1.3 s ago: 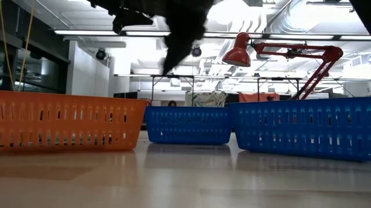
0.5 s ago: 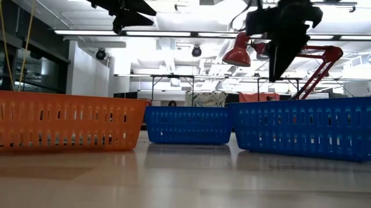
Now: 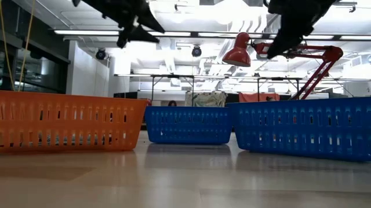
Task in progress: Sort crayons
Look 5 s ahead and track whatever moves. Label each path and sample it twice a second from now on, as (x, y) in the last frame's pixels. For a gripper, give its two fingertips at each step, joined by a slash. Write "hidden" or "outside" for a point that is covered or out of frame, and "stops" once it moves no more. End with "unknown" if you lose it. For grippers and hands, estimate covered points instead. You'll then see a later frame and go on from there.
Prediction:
gray crayon: hidden hidden hidden hidden hidden hidden hidden (148, 60) (163, 19) (140, 24) (95, 55)
robot's left gripper: (159, 45)/(164, 37) (125, 103)/(132, 102) (120, 121)/(126, 123) (120, 123)/(126, 125) (117, 128)/(123, 130) (114, 131)/(119, 133) (119, 129)/(119, 129) (152, 69)/(152, 69) (173, 5)/(173, 5) (153, 17)/(153, 17) (83, 93)/(83, 93)
robot's right gripper: (267, 54)/(267, 58) (249, 53)/(254, 59) (238, 61)/(245, 68) (238, 64)/(244, 70) (238, 64)/(244, 70) (238, 63)/(244, 70) (237, 63)/(243, 69) (236, 62)/(242, 68) (231, 54)/(236, 62) stops

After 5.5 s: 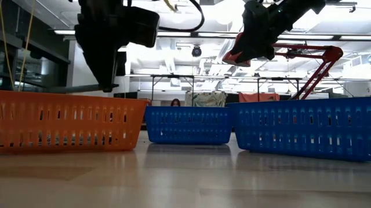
gray crayon: (82, 88) (81, 106) (80, 124) (79, 142) stops
robot's left gripper: (108, 89)/(108, 86) (125, 55)/(125, 45) (145, 9)/outside (141, 5)/outside (141, 3)/outside (141, 4)/outside (141, 4)/outside (141, 4)/outside (141, 4)/outside (141, 5)/outside (141, 13)/(141, 1)
robot's right gripper: (232, 55)/(236, 62) (230, 54)/(235, 61) (218, 32)/(222, 42) (218, 34)/(223, 44) (221, 39)/(226, 49) (222, 43)/(228, 53) (226, 48)/(232, 58) (226, 48)/(232, 58) (226, 48)/(232, 58) (236, 60)/(242, 69) (249, 69)/(253, 76)

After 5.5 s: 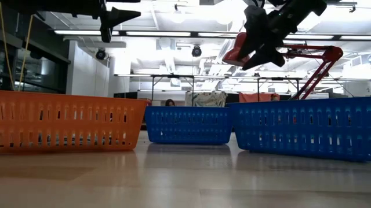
robot's left gripper: (141, 14)/(141, 3) (141, 23)/(141, 13) (132, 67)/(137, 61) (119, 114)/(124, 112) (124, 124)/(127, 123) (122, 123)/(128, 123) (116, 135)/(122, 136) (120, 126)/(120, 126) (163, 47)/(163, 47) (186, 27)/(186, 27) (273, 11)/(273, 11)
robot's right gripper: (236, 61)/(243, 69) (235, 59)/(241, 68) (235, 63)/(243, 70) (235, 63)/(243, 70) (235, 63)/(243, 70) (235, 63)/(243, 70) (236, 63)/(243, 70) (236, 63)/(243, 70) (235, 63)/(243, 70) (237, 59)/(245, 67) (244, 43)/(251, 51)

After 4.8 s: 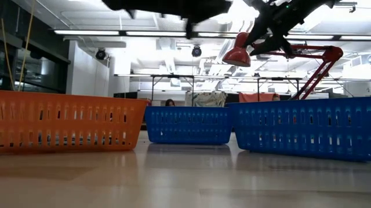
yellow crayon: hidden hidden (213, 35) (194, 10) (197, 5) (197, 5) (233, 18) (269, 31) (312, 68) hidden (311, 147)
robot's left gripper: (235, 8)/(235, 8) (311, 16)/(311, 16) (221, 20)/(221, 20) (196, 2)/(196, 2) outside outside (186, 9)/(187, 4) (157, 27)/(159, 21) stops
robot's right gripper: (243, 47)/(250, 55) (243, 37)/(248, 47) (245, 9)/(248, 23) outside/(216, 11) (195, 3)/(196, 17) (193, 10)/(194, 17) (205, 21)/(205, 21) (269, 36)/(269, 36) (320, 99)/(320, 100) (328, 71)/(323, 91) (289, 74)/(298, 79)

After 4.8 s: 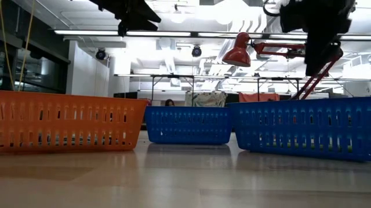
yellow crayon: hidden hidden hidden hidden hidden hidden hidden (221, 1) (219, 1) (280, 51) (313, 113)
robot's left gripper: (157, 29)/(160, 22) (158, 27)/(160, 20) (158, 27)/(160, 20) (157, 27)/(160, 21) (157, 27)/(160, 21) (157, 29)/(160, 22) (156, 30)/(159, 24) (166, 1)/outside outside outside outside
robot's right gripper: (306, 67)/(308, 76) (284, 98)/(294, 100) (280, 120)/(287, 121) (281, 131)/(286, 131) (280, 138)/(285, 137) (285, 139)/(285, 139) (259, 94)/(259, 94) outside outside (296, 45)/(296, 46) (305, 90)/(304, 95)

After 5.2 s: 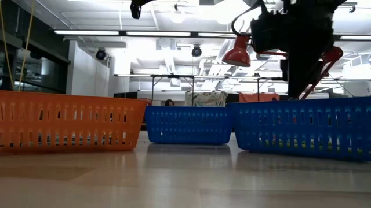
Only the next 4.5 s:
robot's left gripper: outside outside outside (166, 6)/outside (103, 100)/(111, 99) (96, 119)/(105, 120) (101, 125)/(111, 123) (95, 134)/(103, 133) (92, 134)/(93, 134) (140, 57)/(140, 57)
robot's right gripper: (292, 90)/(292, 97) (229, 39)/(229, 50) outside outside (197, 0)/(198, 10) (198, 7)/(199, 17) stops

